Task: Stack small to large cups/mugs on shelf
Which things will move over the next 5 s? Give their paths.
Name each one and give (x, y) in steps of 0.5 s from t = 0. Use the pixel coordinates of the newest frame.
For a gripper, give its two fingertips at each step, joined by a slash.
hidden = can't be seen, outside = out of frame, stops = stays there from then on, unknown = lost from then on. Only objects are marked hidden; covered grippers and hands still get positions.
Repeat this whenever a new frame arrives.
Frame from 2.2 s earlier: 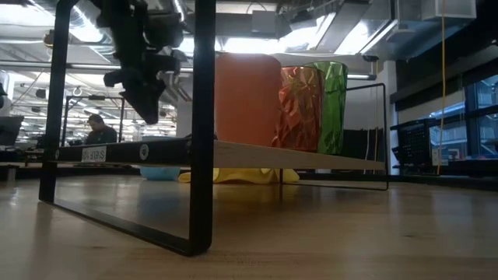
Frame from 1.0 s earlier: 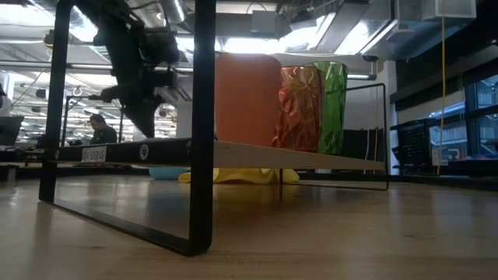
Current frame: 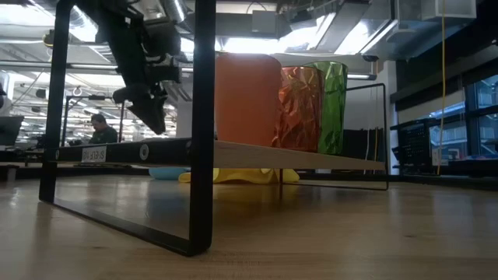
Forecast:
blue plastic mug: (168, 159) (173, 159) (172, 159) (172, 159) (172, 159) (173, 159) (172, 159) (171, 148) (171, 123) (169, 90) (165, 48)
robot's left gripper: (164, 131)/(161, 133) (164, 141)/(162, 143) (168, 132)/(168, 133) (167, 118)/(166, 121) (171, 128)/(169, 130) (174, 135)/(172, 138) (172, 140)/(171, 143) (172, 149)/(171, 151) (170, 148)/(170, 148) (149, 51)/(148, 51) outside

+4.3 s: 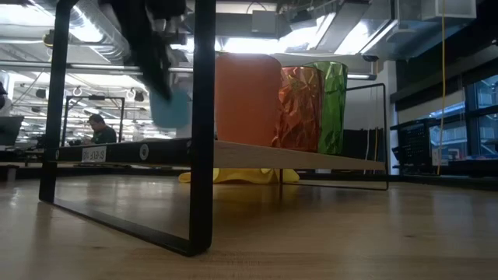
blue plastic mug: (170, 107) (167, 65) (163, 23) (162, 10) (164, 35) (171, 49) (178, 65) stops
robot's left gripper: (170, 100)/(170, 100) outside outside outside outside (107, 23)/(105, 22) (122, 46)/(118, 45) (133, 50)/(115, 48) (142, 20)/(120, 17) (147, 14)/(126, 10) (172, 28)/(155, 25)

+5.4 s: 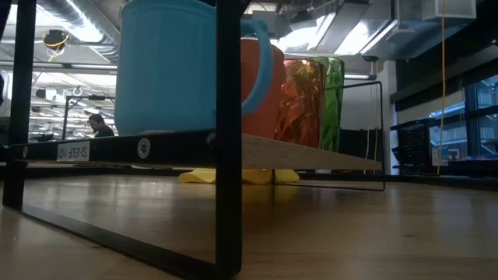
robot's left gripper: (195, 43)/(180, 40) outside outside outside outside outside (118, 44)/(115, 38) (115, 94)/(112, 89) stops
robot's right gripper: outside outside outside outside outside outside outside (407, 45)/(395, 60) stops

